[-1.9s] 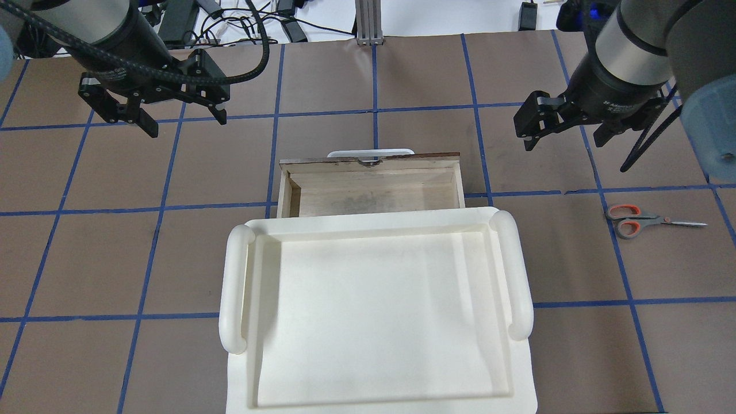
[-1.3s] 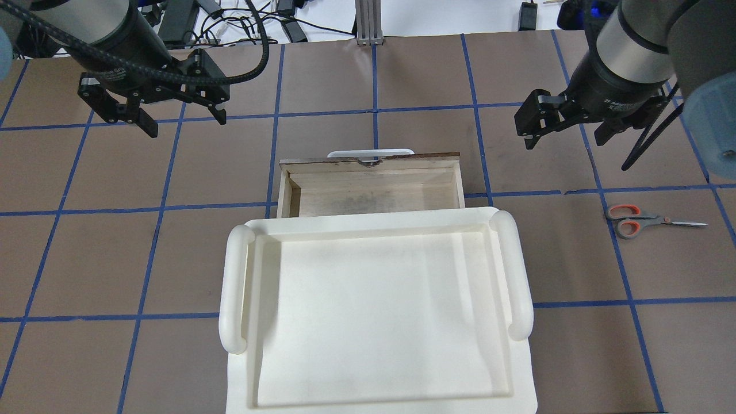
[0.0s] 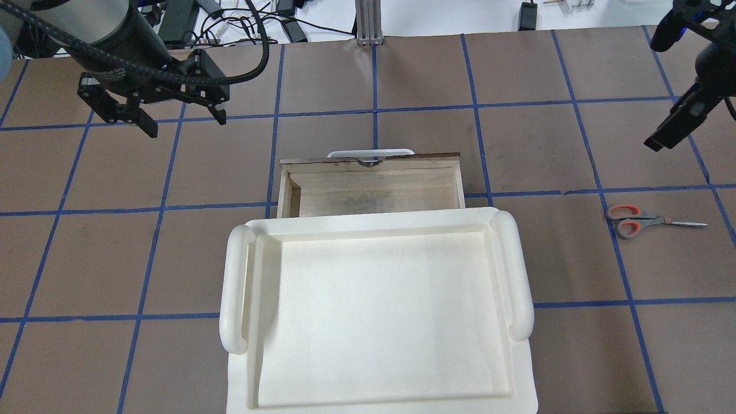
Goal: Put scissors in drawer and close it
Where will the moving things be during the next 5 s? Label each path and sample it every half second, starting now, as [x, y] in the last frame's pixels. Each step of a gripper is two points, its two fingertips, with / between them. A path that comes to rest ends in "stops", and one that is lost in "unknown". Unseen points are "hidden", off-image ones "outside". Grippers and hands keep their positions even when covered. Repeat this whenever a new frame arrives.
orange-handled scissors: [652, 221] [652, 221] [652, 221] [652, 221] [652, 221] [652, 221] [652, 221] [657, 224] [665, 222] [682, 181] [671, 115]
robot's right gripper: [650, 144]/[682, 106] [687, 161]/[696, 122] [691, 187]/[685, 151] [688, 205]/[682, 169] [678, 219]/[668, 184] [668, 235]/[656, 201] [665, 241]/[652, 209] [663, 237]/[655, 221] [671, 229]/[665, 219] [692, 187]/[687, 176] [688, 115]/[684, 102]

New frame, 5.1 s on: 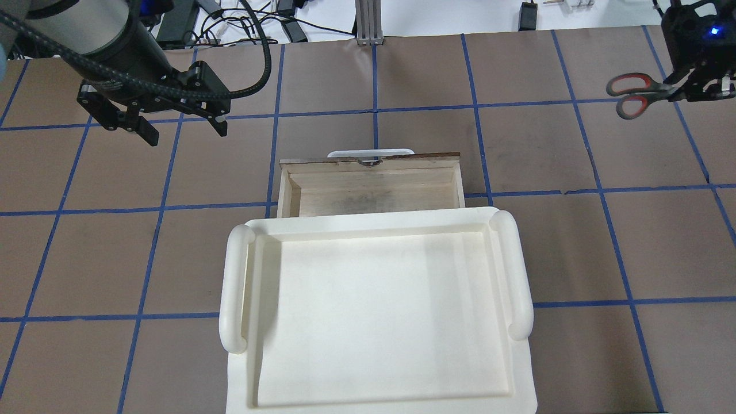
orange-handled scissors: [666, 94] [562, 120] [457, 146] [389, 173] [368, 195] [367, 201] [368, 205] stops
robot's left gripper: [158, 140]/[222, 131] [158, 141]/[222, 132] [159, 146]/[222, 136] [158, 146]/[221, 136] [158, 146]/[222, 136] [158, 146]/[222, 136] [158, 146]/[221, 136] [162, 140]/[224, 130] [207, 118]/[264, 105] [294, 119]/[342, 104] [327, 129]/[370, 117]
robot's right gripper: [672, 100]/[668, 86] [563, 96]/[560, 82] [450, 142]/[448, 128] [395, 182]/[394, 168] [379, 202]/[378, 188] [378, 208]/[377, 195] [377, 213]/[376, 190] [386, 194]/[392, 149] [438, 143]/[470, 106] [481, 114]/[535, 100] [515, 118]/[573, 112]

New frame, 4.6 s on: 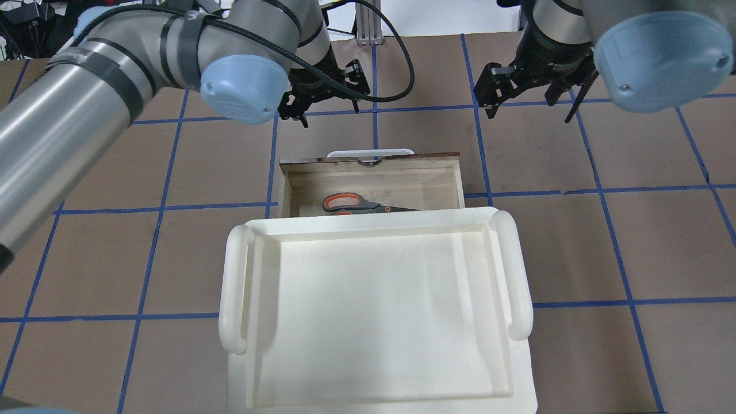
wooden drawer with white handle: [371, 198] [371, 198] [371, 204] [369, 221] [368, 232] hidden hidden hidden hidden hidden hidden
robot's left gripper: [305, 121]/[352, 107] [328, 131]/[371, 119] [338, 142]/[379, 135] [342, 169]/[385, 162] [340, 208]/[386, 203] [333, 239]/[381, 237] [341, 213]/[388, 210] [341, 163]/[390, 159] [272, 132]/[331, 125] [186, 115]/[248, 106] [167, 122]/[231, 116]
robot's right gripper: [490, 113]/[545, 102] [518, 118]/[576, 113] [525, 122]/[586, 116] stops

